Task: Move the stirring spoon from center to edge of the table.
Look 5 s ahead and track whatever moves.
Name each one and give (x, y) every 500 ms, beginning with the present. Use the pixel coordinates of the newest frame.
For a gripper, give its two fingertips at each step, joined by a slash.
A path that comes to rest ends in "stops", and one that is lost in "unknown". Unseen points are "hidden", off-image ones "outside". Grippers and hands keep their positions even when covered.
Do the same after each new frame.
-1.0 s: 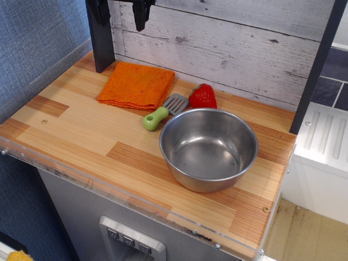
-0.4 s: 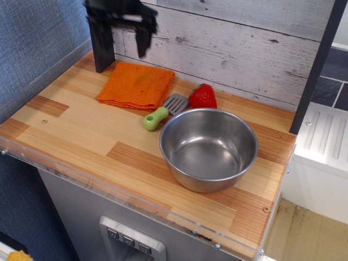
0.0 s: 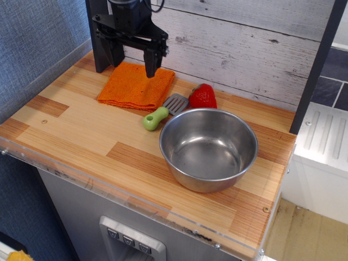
green-handled gray spatula: (165, 111) (165, 111) (165, 111) (165, 111) (164, 111) (164, 107) (167, 86) (161, 46) (114, 31) (71, 67) (65, 113)
stainless steel bowl: (208, 149) (208, 149) (208, 149) (206, 147) (206, 146) (209, 146) (220, 152) stops
black robot gripper: (116, 66)/(151, 77) (120, 95)/(153, 109) (130, 117)/(160, 132) (134, 122)/(156, 134) (136, 126)/(153, 134) (137, 121)/(153, 130) (141, 98)/(158, 107) (136, 63)/(157, 69) (101, 53)/(127, 53) (74, 93)/(96, 84) (75, 138)/(92, 126)

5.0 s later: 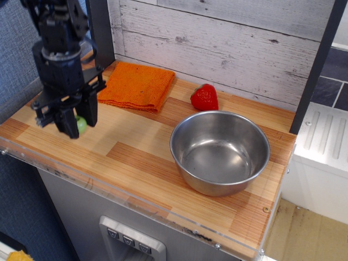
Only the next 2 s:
green-handled gray spatula: (65, 113) (74, 125) (74, 128) stops
black robot gripper: (75, 138)/(92, 126) (86, 148)/(102, 136) (85, 156)/(112, 135) (84, 140)/(114, 118) (84, 97)/(122, 79)

